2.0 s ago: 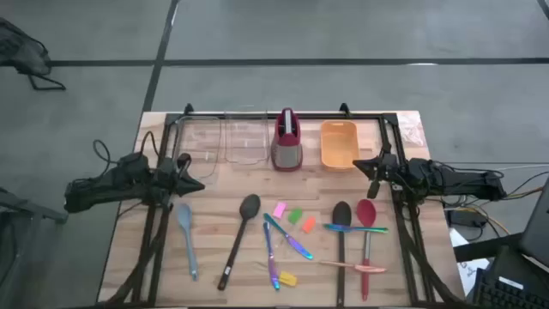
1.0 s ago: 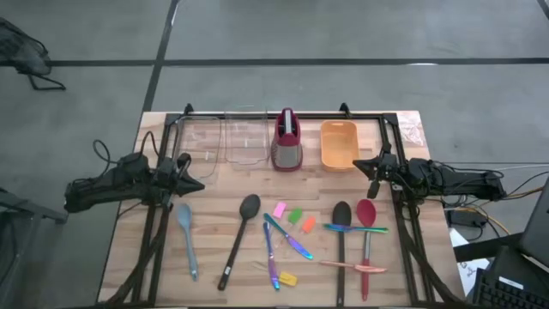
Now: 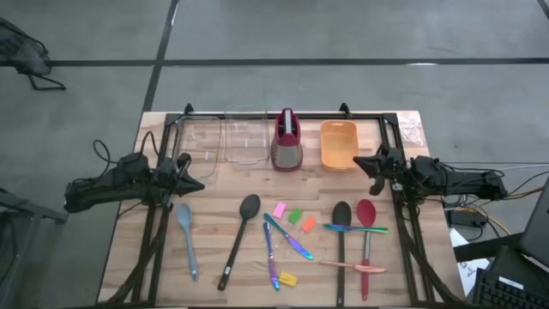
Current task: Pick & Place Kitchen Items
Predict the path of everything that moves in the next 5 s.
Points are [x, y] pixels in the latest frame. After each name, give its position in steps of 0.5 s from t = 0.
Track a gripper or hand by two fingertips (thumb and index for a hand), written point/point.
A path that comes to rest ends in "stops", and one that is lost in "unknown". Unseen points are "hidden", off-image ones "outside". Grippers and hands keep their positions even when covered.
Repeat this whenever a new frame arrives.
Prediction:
iridescent table knife: [355, 228] [355, 228] [355, 228] [355, 228] [355, 228] [355, 228] [355, 228] [355, 229] [354, 229] [349, 224] [340, 200]
robot's right gripper: [352, 159]/[352, 159] [341, 181]/[341, 181] [337, 214]/[337, 208] [351, 236]/[352, 226] [358, 237]/[359, 227] [357, 234]/[357, 227] [357, 233]/[357, 224] [356, 231]/[356, 227] [356, 231]/[356, 228] [352, 225]/[353, 222] [337, 197]/[337, 194]

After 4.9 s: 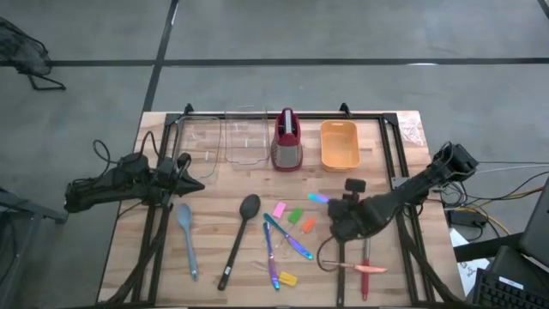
iridescent table knife: [341, 205] [340, 178] [345, 139] [342, 140] [338, 141] stops
passer-by's hand: outside outside outside outside [14, 13]/[34, 43] [4, 49]/[24, 81] outside outside outside outside outside
robot's right gripper: [340, 203]/[340, 200] [339, 176]/[341, 174] [343, 140]/[346, 138] [340, 135]/[343, 133] [337, 143]/[339, 141] [337, 145]/[340, 143] [332, 141]/[338, 137] [326, 167]/[330, 158] [328, 205]/[328, 195] [340, 242]/[339, 232] [348, 262]/[347, 254]

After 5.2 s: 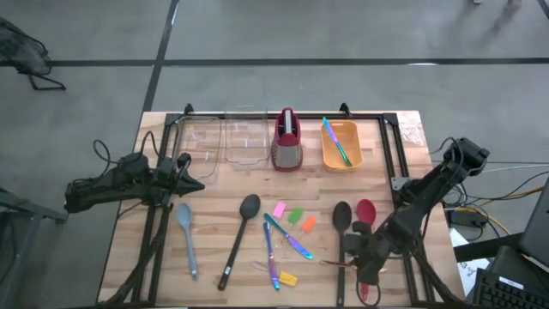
copper table knife: [354, 267] [354, 267] [357, 271] [357, 274] [356, 274] [356, 265] [347, 231] [335, 183] [336, 156] stops
robot's right gripper: [349, 264]/[349, 258] [353, 268]/[353, 261] [351, 273]/[351, 263] [349, 277]/[348, 266] [349, 275]/[348, 270] [351, 263]/[351, 261] [335, 231]/[335, 228] [326, 181]/[328, 178] [329, 154]/[331, 152] stops

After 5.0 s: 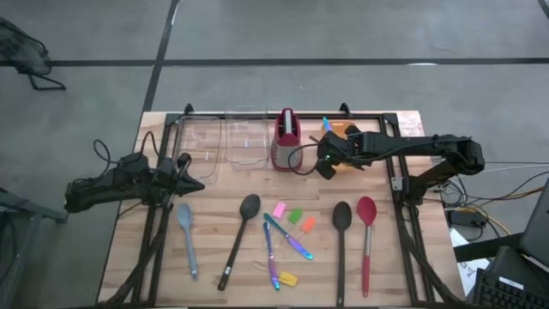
copper table knife: [337, 153] [341, 144] stops
robot's right gripper: [329, 151]/[331, 149] [334, 141]/[336, 140] [329, 137]/[331, 136] [333, 141]/[336, 140] [334, 136]/[335, 135] [334, 134]/[339, 132] [327, 143]/[330, 141] [316, 160]/[318, 156] [297, 200]/[300, 193] [285, 226]/[286, 217] [283, 239]/[285, 231]

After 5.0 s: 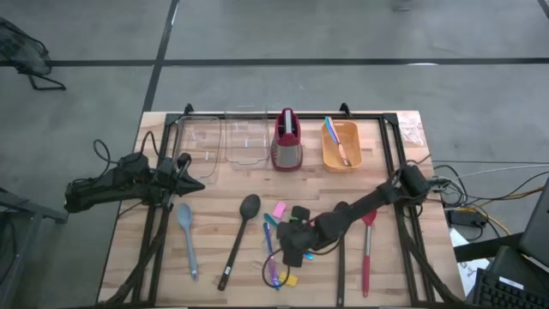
iridescent table knife: [288, 237] [288, 237] [288, 237] [288, 237] [289, 234] [290, 230] [299, 220] [311, 204] [320, 183] [328, 155] [337, 134]
robot's right gripper: [283, 239]/[285, 231] [283, 242]/[286, 232] [284, 240]/[287, 232] [286, 235]/[286, 233] [286, 233]/[286, 232] [287, 230]/[288, 228] [293, 224]/[294, 222] [308, 205]/[309, 203] [320, 184]/[322, 183] [326, 155]/[328, 154] [339, 132]/[342, 131]

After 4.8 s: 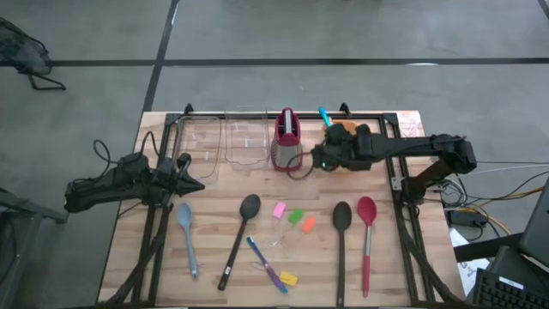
robot's right gripper: [333, 137]/[335, 136] [342, 131]/[344, 131] [340, 135]/[342, 134] [339, 139]/[342, 138] [333, 139]/[335, 138] [313, 146]/[316, 143] [288, 191]/[291, 185] [269, 232]/[271, 227] [263, 259]/[265, 250] [263, 267]/[266, 255] [264, 267]/[267, 257]

